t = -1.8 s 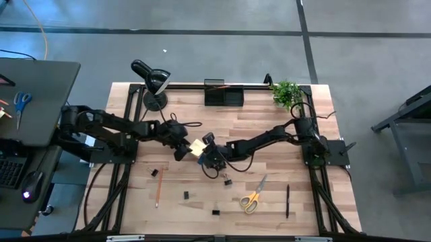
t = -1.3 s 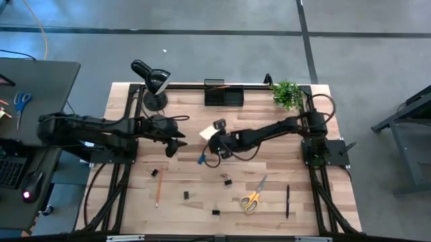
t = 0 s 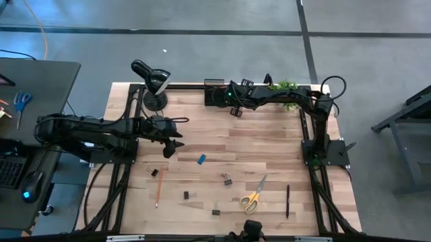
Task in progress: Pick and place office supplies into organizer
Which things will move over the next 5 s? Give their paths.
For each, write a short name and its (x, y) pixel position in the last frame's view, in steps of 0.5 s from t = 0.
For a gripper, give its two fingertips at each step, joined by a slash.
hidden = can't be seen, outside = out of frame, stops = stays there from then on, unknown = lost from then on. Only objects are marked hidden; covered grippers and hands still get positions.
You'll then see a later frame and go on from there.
robot's left gripper: (182, 137)/(184, 144) (182, 137)/(183, 145) (182, 137)/(183, 145) (181, 138)/(183, 145) (187, 139)/(188, 146) (194, 145)/(198, 152) (201, 149)/(206, 156) (203, 153)/(209, 158) (204, 153)/(210, 159) (202, 154)/(208, 161) (200, 156)/(205, 162)
robot's right gripper: (237, 98)/(237, 97) (236, 100)/(236, 99) (236, 106)/(237, 100) (229, 115)/(230, 111) (219, 146)/(219, 142) (230, 138)/(231, 133) (241, 129)/(244, 125) (240, 136)/(242, 131) stops

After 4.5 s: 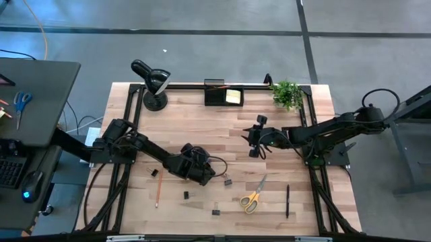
blue eraser: hidden hidden hidden (201, 158) hidden hidden hidden hidden hidden (213, 101) (213, 101)
robot's left gripper: (202, 154)/(208, 161) (200, 156)/(205, 162) (199, 156)/(202, 160) (200, 157)/(202, 160) (205, 153)/(207, 155) (216, 129)/(217, 131) (216, 100)/(217, 103) (216, 95)/(217, 98) (214, 92)/(216, 100) (210, 115)/(213, 122) (178, 156)/(182, 160)
robot's right gripper: (241, 136)/(242, 131) (241, 137)/(242, 132) (242, 137)/(243, 132) (242, 137)/(243, 132) (241, 137)/(242, 132) (242, 137)/(243, 132) (242, 137)/(243, 132) (242, 138)/(243, 133) (242, 139)/(243, 134) (242, 145)/(243, 140) (240, 146)/(240, 141)

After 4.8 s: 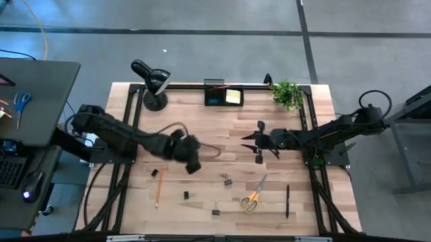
robot's left gripper: (194, 146)/(197, 152) (163, 161)/(166, 165) (153, 168)/(153, 174) (155, 166)/(150, 178) (156, 167)/(152, 175) (157, 168)/(154, 176) (159, 169)/(155, 177) (158, 169)/(154, 176) (157, 170)/(154, 176) (177, 161)/(175, 167) (213, 122)/(214, 128)
robot's right gripper: (241, 144)/(241, 139) (241, 150)/(240, 145) (241, 151)/(240, 146) (242, 155)/(241, 150) stops

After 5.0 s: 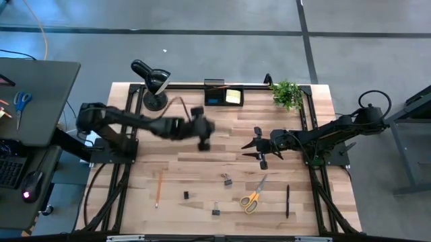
robot's left gripper: (213, 122)/(214, 128) (219, 93)/(220, 98) (220, 93)/(221, 99) (216, 93)/(218, 99) (212, 94)/(215, 105) (220, 118)/(221, 127) (212, 160)/(212, 166) (213, 183)/(212, 189) (208, 194)/(206, 201) (179, 192)/(180, 198) (155, 184)/(158, 189)
robot's right gripper: (242, 154)/(241, 149) (242, 151)/(241, 146) (242, 150)/(242, 145) (242, 150)/(242, 145) (242, 150)/(242, 145) (243, 153)/(242, 148) (247, 166)/(246, 161) (250, 176)/(251, 171) (264, 186)/(266, 182) (253, 184)/(255, 180) (241, 179)/(242, 173)

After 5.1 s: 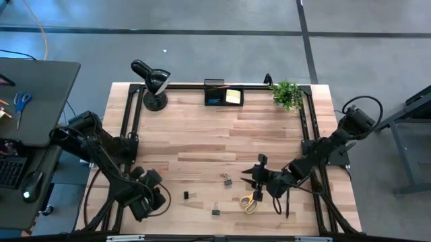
robot's left gripper: (156, 183)/(160, 188) (168, 182)/(171, 187) (181, 176)/(183, 182) (190, 175)/(191, 181) stops
robot's right gripper: (241, 179)/(242, 173) (237, 182)/(237, 176) (230, 188)/(230, 180) (227, 186)/(226, 177) (227, 186)/(226, 180) (228, 185)/(227, 180) (226, 178)/(226, 177) (229, 178)/(228, 176) (224, 189)/(224, 183) (229, 186)/(228, 180) (237, 169)/(238, 164)

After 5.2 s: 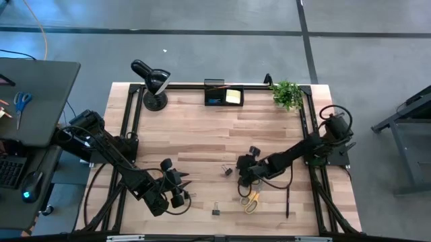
robot's right gripper: (236, 168)/(238, 162) (232, 179)/(235, 173) (225, 181)/(230, 171) (225, 181)/(231, 172) (222, 182)/(229, 173) (225, 177)/(231, 169) (220, 176)/(227, 168) (219, 172)/(228, 162) (221, 171)/(229, 163) (220, 172)/(226, 164) (223, 168)/(228, 162)

